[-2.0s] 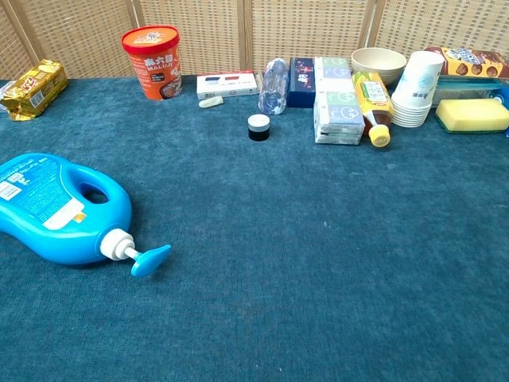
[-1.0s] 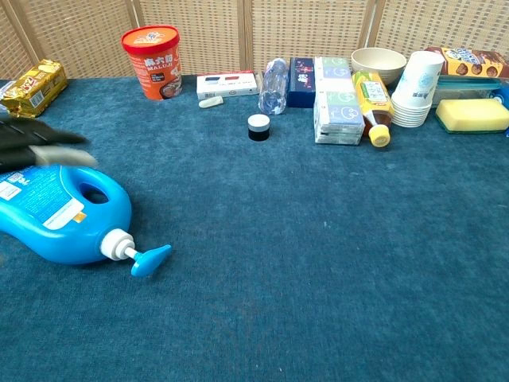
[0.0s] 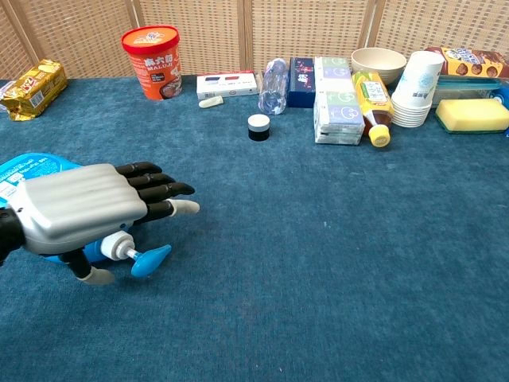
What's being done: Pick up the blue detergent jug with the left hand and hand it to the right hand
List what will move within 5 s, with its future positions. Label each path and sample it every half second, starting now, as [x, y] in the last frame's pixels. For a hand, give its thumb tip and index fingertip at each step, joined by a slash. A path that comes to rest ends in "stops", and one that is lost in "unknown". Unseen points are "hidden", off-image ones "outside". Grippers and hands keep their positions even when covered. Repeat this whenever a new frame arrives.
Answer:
blue detergent jug: [56, 208] [56, 208] [43, 216] [34, 176] [46, 156] [61, 149] [76, 123] [108, 89] [185, 82] [232, 76] [249, 68]
left robot hand: [113, 278]/[198, 208] [111, 275]/[170, 230] [116, 259]/[146, 228] [104, 186]/[104, 150] [77, 107]/[62, 77] [64, 69]/[42, 45] [52, 25]/[18, 8] outside outside outside outside
right robot hand: outside outside outside outside outside outside outside outside [507, 76]/[494, 11] [497, 83]/[457, 14] [480, 61]/[461, 0]

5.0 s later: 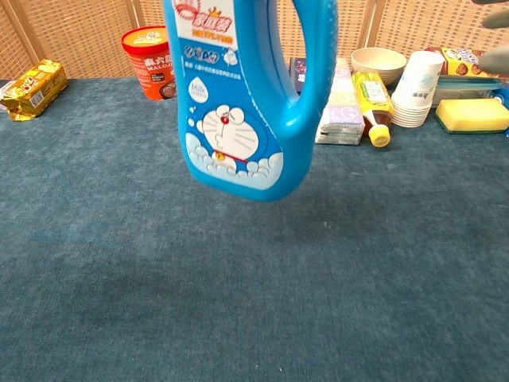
blue detergent jug: [249, 68] [283, 70] [311, 81] [334, 86] [346, 77] [344, 81] [336, 82] [325, 76] [354, 80] [388, 101] [403, 109]
right robot hand: [480, 61]/[461, 0] [451, 50]/[448, 0] [401, 59]/[405, 0] [365, 60]/[383, 0] [350, 78]/[379, 0] [376, 80]/[408, 0] [372, 81]/[392, 2] [361, 60]/[375, 11] [386, 29]/[398, 13] [414, 33]/[429, 17] [416, 41]/[433, 24]

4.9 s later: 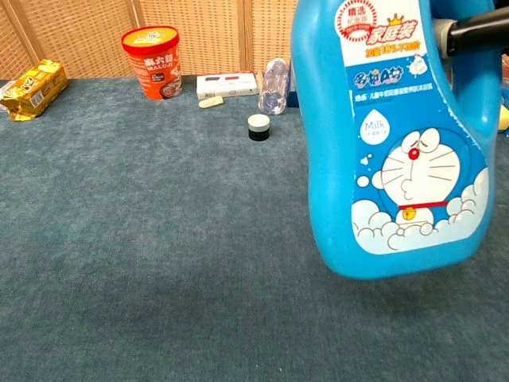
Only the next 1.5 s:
blue detergent jug: [398, 107] [423, 114] [479, 72] [497, 64]
right robot hand: [414, 38]/[429, 20] [428, 54]/[445, 38] outside outside

